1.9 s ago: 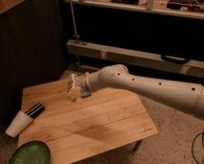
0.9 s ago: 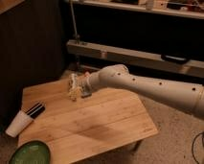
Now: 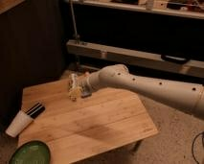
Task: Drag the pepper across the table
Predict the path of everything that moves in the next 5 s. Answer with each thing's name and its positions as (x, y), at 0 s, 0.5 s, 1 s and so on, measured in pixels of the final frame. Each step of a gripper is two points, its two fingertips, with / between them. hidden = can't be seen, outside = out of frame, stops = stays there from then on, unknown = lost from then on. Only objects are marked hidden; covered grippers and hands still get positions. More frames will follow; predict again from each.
robot's right gripper: (68, 95)/(82, 80) (68, 94)/(82, 79) (74, 80)/(87, 66) (80, 68)/(93, 56) (82, 64)/(94, 53) (79, 69)/(90, 59) (77, 74)/(89, 64) (79, 76)/(92, 68) (78, 78)/(91, 69) (78, 79)/(91, 71) (79, 80)/(92, 72)

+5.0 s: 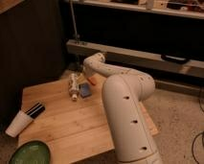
orange pepper: (90, 78) (90, 78) (90, 78) (90, 78) (90, 79) (90, 79) (90, 79) (91, 81) (95, 83) (98, 87) (97, 89)
robot's right gripper: (79, 80)/(92, 72) (80, 80)/(93, 72) (82, 80)/(93, 73) (82, 79)/(92, 73) (82, 79)/(92, 73) (84, 78)/(90, 74) (84, 78)/(90, 75) (86, 80)/(92, 76) (89, 83)/(95, 79) (93, 87)/(98, 83) (95, 92)/(101, 87)

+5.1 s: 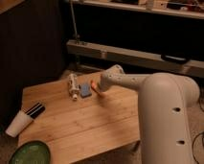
orange pepper: (97, 89) (97, 90) (98, 91) (98, 91) (98, 91) (98, 91) (98, 91) (98, 91) (98, 92) (100, 94) (106, 99)
robot's right gripper: (95, 93)/(101, 88) (93, 92)/(103, 84) (90, 88)/(100, 80) (87, 88)/(97, 80) (89, 89)/(98, 81) (88, 89)/(98, 81) (90, 87)/(94, 83) (91, 87)/(95, 84) (91, 87)/(95, 84) (93, 90)/(97, 86) (98, 92)/(102, 89)

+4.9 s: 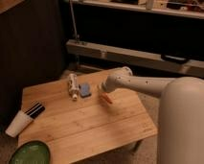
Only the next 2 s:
orange pepper: (106, 97) (105, 103) (105, 109) (105, 112) (105, 115)
robot's right gripper: (98, 92)/(103, 88) (97, 97)/(101, 94) (97, 101)/(101, 97) (97, 104)/(102, 100) (98, 107)/(102, 104)

